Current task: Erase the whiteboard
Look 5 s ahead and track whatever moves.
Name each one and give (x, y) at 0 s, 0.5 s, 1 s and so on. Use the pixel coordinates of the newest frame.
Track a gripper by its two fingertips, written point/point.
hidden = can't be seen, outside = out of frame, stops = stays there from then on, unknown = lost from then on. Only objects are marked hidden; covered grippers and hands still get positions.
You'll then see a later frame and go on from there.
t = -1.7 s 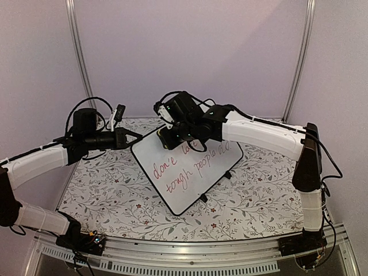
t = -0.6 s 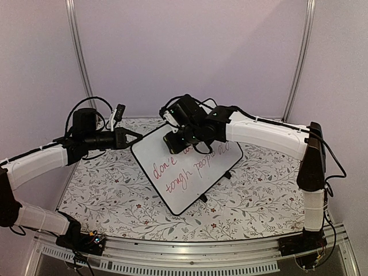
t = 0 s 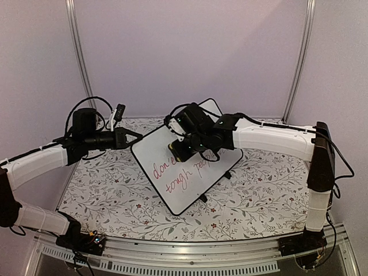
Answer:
yellow and black eraser: (175, 151) (167, 150) (167, 159) (172, 157) (176, 151) (179, 136) (183, 141) (179, 136) (181, 137) (189, 143) (194, 143)
robot's left gripper: (141, 137)/(142, 137) (141, 137)/(141, 137) (141, 137)/(141, 137) (141, 137)/(141, 137) (141, 137)/(141, 137) (141, 137)/(141, 137) (141, 137)/(141, 137) (141, 137)/(141, 137) (141, 137)/(141, 137) (141, 136)/(144, 136) (136, 132)/(145, 132)
robot's right gripper: (174, 151)/(179, 148) (164, 143)/(169, 140) (167, 159)/(172, 155) (173, 160)/(178, 156) (176, 148)/(181, 144) (178, 133)/(184, 130) (185, 144)/(190, 141) (176, 131)/(181, 128) (181, 137)/(186, 134) (188, 144)/(193, 141) (196, 144)/(201, 141)

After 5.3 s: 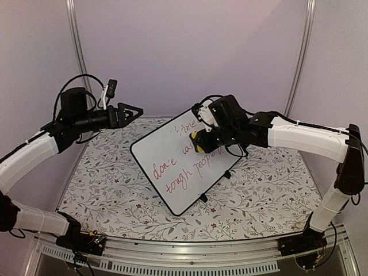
yellow and black eraser: (196, 141) (195, 127) (195, 121) (191, 118) (188, 119) (190, 114) (196, 112) (186, 118) (177, 115) (172, 118) (175, 120)
robot's left gripper: (132, 114)/(142, 112) (135, 115)/(146, 113) (137, 120)/(147, 118) (139, 119)/(146, 118) (145, 126)/(151, 123) (156, 116)/(165, 115) (158, 129)/(165, 128) (162, 129)/(163, 128) stops
robot's right gripper: (196, 141)/(201, 138) (194, 126)/(200, 124) (195, 120)/(201, 117) (190, 117)/(196, 114) (186, 118)/(192, 115) (191, 121)/(197, 118) (194, 111)/(200, 107) (184, 118)/(190, 114) (174, 115)/(180, 111) (169, 119)/(175, 115) (173, 120)/(179, 117)

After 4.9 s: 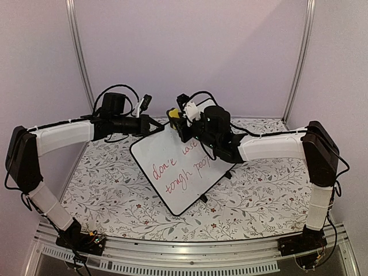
yellow and black eraser: (174, 118) (177, 124) (177, 123) (181, 130) (179, 121) (184, 125) (184, 120) (186, 120) (192, 129) (193, 124) (194, 122)
robot's right gripper: (172, 119)/(178, 115) (178, 128)/(183, 125) (171, 114)/(176, 111) (180, 130)/(185, 127) (178, 121)/(183, 118) (182, 123)/(187, 120) (185, 125)/(190, 122) (183, 118)/(188, 116) (190, 128)/(195, 126) (187, 113)/(192, 110) (195, 126)/(199, 124)

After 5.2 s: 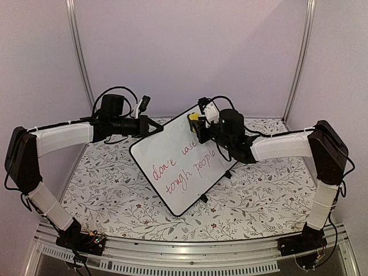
yellow and black eraser: (194, 122) (189, 112) (198, 127) (196, 121) (195, 116) (193, 110) (196, 117) (198, 120) (193, 108) (200, 120) (203, 121)
robot's right gripper: (192, 122)/(197, 119) (188, 112)/(193, 110) (197, 126)/(202, 124) (195, 105)/(200, 103) (200, 124)/(205, 122) (192, 109)/(196, 107) (196, 120)/(200, 118) (197, 120)/(202, 118) (190, 106)/(195, 105) (200, 123)/(205, 121) (198, 108)/(203, 106)

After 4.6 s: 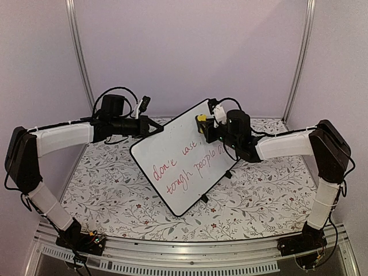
yellow and black eraser: (202, 124) (203, 120) (205, 120) (205, 121) (207, 126) (200, 135) (167, 154) (156, 170) (156, 171) (156, 173) (156, 174)
robot's right gripper: (201, 123)/(205, 121) (197, 107)/(202, 105) (205, 123)/(210, 122) (197, 106)/(202, 104) (206, 125)/(210, 124) (197, 135)/(202, 132) (165, 156)/(171, 151) (155, 170)/(161, 165) (154, 170)/(160, 165) (154, 174)/(160, 169) (155, 176)/(161, 170)

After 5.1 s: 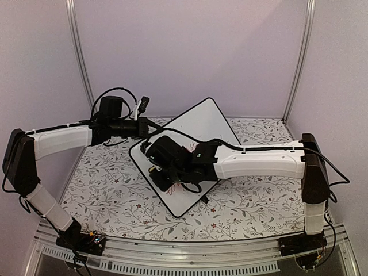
yellow and black eraser: (156, 175) (159, 180) (163, 185) (163, 185) (154, 175) (149, 171) (150, 172) (153, 172) stops
robot's right gripper: (155, 176)/(161, 171) (158, 183)/(164, 177) (163, 188)/(169, 183) (163, 188)/(169, 183) (151, 174)/(157, 168) (144, 164)/(150, 158) (143, 168)/(156, 155) (150, 173)/(168, 153) (150, 176)/(165, 158) (150, 178)/(163, 163) (153, 174)/(159, 167)

